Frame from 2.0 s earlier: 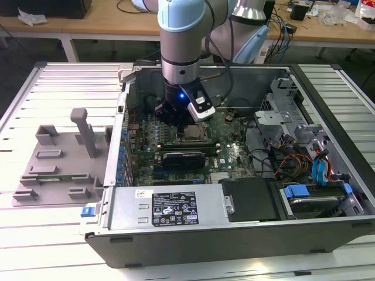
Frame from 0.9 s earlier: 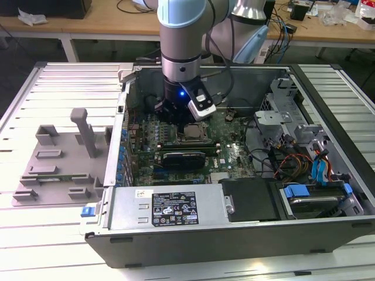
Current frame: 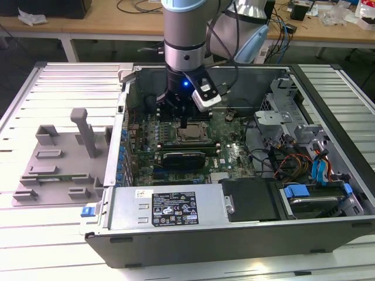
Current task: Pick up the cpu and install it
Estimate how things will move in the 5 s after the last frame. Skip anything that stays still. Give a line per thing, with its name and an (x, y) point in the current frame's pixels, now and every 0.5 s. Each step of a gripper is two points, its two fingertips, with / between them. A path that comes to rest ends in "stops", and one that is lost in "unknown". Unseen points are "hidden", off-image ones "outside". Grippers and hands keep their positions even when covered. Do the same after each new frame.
gripper: (183, 127)/(183, 127) (192, 126)/(192, 126) (193, 121)/(193, 121) (193, 121)/(193, 121) (193, 121)/(193, 121) (193, 120)/(193, 120) (190, 119)/(190, 119) (176, 119)/(175, 119) (170, 119)/(170, 119) (168, 117)/(167, 117) (166, 113)/(166, 113)

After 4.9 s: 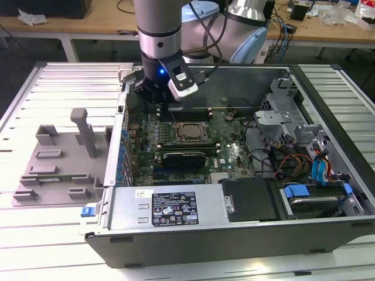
thin metal CPU socket lever: (173, 116) (173, 116) (173, 116) (173, 116) (174, 116) (179, 116) (187, 117) stops
gripper: (166, 114)/(166, 114) (166, 111)/(165, 111) (164, 109)/(164, 109) (164, 108)/(163, 108) (165, 109)/(165, 109) (174, 109)/(174, 109) (179, 109)/(179, 109) (182, 111)/(182, 111) (183, 114)/(183, 114) (186, 116)/(186, 116) (188, 115)/(188, 115)

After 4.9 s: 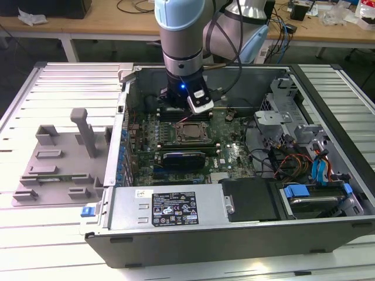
gripper: (188, 115)/(188, 115) (190, 115)/(190, 115) (191, 115)/(191, 115) (192, 115)/(191, 115) (193, 117)/(193, 117) (193, 117)/(193, 117) (194, 118)/(193, 118) (194, 119)/(194, 119) (194, 121)/(194, 121) stops

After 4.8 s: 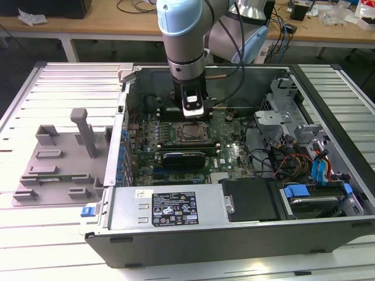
gripper: (195, 121)/(195, 121) (196, 121)/(196, 120) (196, 119)/(196, 119) (197, 125)/(197, 125) (197, 128)/(197, 128) (198, 129)/(197, 129) (198, 129)/(197, 129) (197, 130)/(197, 130) (198, 131)/(198, 131) (198, 129)/(198, 129) (198, 126)/(198, 126)

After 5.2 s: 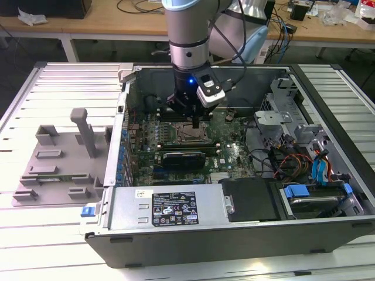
gripper: (197, 127)/(197, 127) (190, 127)/(190, 127) (191, 127)/(191, 127) (192, 125)/(192, 125) (192, 125)/(192, 125) (192, 125)/(192, 125) (192, 125)/(192, 125) (193, 128)/(192, 128) (193, 131)/(193, 131) (194, 135)/(194, 135) (193, 136)/(193, 136)

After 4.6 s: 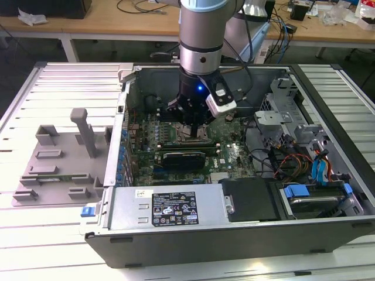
gripper: (194, 135)/(194, 135) (192, 136)/(192, 136) (191, 138)/(191, 138) (190, 138)/(190, 138) (189, 140)/(189, 140) (184, 141)/(184, 141) (183, 142)/(183, 142) (180, 142)/(179, 142) (180, 142)/(179, 142) (182, 143)/(182, 143) (182, 144)/(182, 144)

